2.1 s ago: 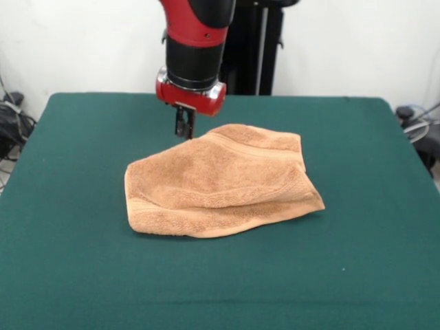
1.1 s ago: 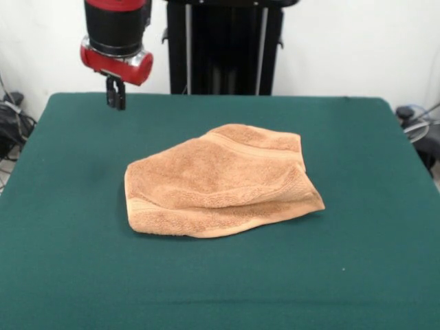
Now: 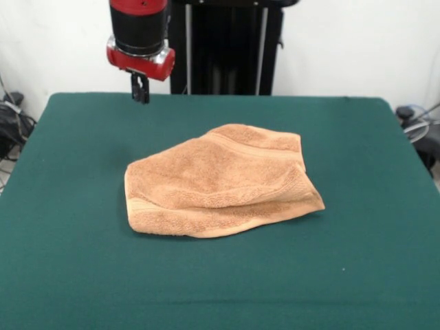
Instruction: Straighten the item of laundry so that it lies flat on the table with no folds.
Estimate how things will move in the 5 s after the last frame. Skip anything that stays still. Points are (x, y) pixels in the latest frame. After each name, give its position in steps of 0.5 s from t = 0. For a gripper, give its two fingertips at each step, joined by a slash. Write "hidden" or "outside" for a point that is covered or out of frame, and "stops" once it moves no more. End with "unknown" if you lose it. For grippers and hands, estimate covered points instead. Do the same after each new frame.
gripper: (144, 102)/(144, 102) (146, 104)/(146, 104) (156, 109)/(156, 109) (159, 113)/(159, 113) (161, 123)/(161, 123) (161, 135)/(161, 135) (164, 138)/(164, 138) (176, 140)/(176, 140) (188, 142)/(188, 142) (185, 144)/(185, 144) (186, 151)/(186, 151)

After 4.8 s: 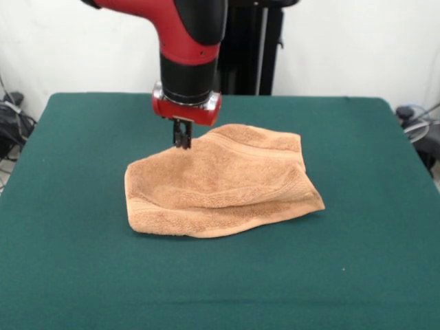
gripper: (185, 147)/(185, 147) (190, 155)/(190, 155) (192, 157)/(192, 157) (186, 154)/(186, 154) (168, 143)/(168, 143) (172, 138)/(172, 138) (184, 140)/(184, 140) (185, 149)/(185, 149) (179, 155)/(179, 155) (173, 154)/(173, 154) (168, 153)/(168, 153)

